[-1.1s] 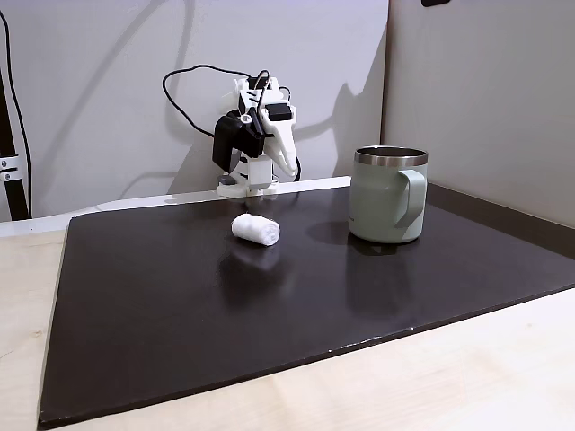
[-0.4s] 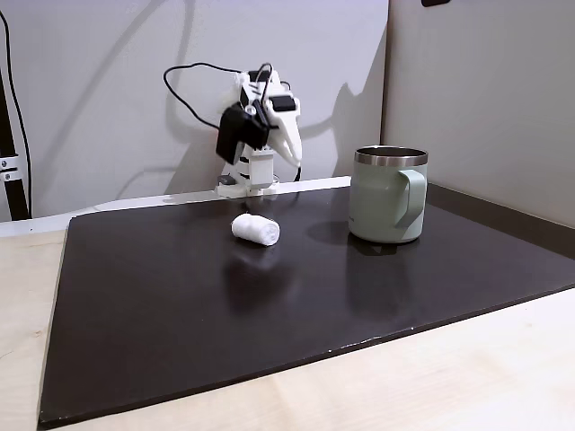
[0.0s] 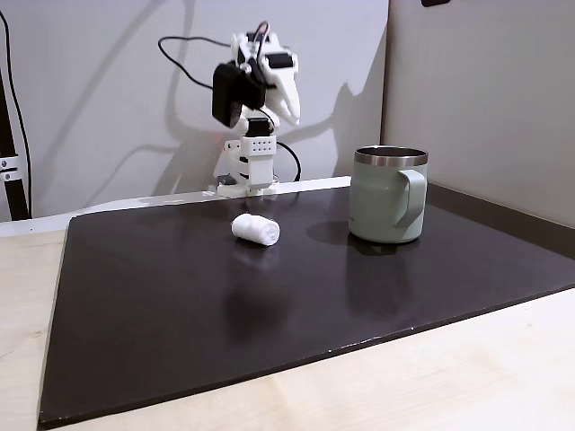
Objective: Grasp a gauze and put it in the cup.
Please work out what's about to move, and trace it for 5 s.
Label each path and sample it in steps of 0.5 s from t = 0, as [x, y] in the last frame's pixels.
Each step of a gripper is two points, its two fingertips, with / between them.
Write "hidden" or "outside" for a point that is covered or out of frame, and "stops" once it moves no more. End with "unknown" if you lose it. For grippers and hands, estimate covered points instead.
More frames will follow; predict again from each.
white gauze roll: [255, 229] [255, 229] [255, 229] [255, 229] [255, 229] [255, 229] [256, 228] [260, 226] [272, 179] [290, 112] [331, 84]
white robot gripper: [297, 121]/[295, 125] [287, 106]/[286, 113] [270, 125]/[279, 135] [253, 156]/[271, 161] [260, 208]/[273, 207] [246, 232]/[260, 225] [239, 237]/[252, 229] [247, 236]/[255, 229] [260, 191]/[265, 186] [279, 124]/[282, 121] [322, 96]/[320, 96]

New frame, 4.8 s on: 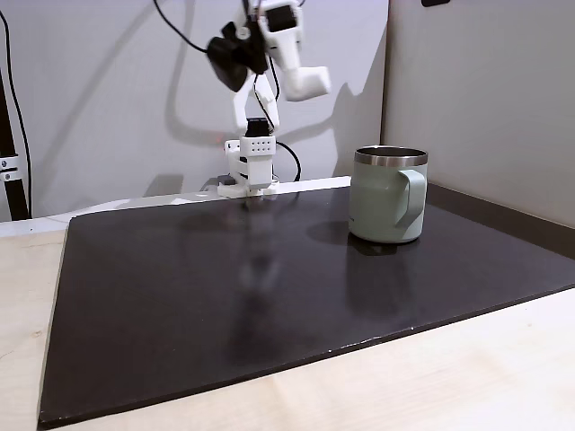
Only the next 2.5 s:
white gauze roll: [306, 84] [367, 86] [390, 113] [394, 131] hidden hidden
white robot gripper: [297, 95]/[297, 95] [359, 97]/[355, 97] [383, 125]/[376, 124] [389, 142]/[380, 143] [400, 140]/[379, 147] [403, 138]/[379, 148]

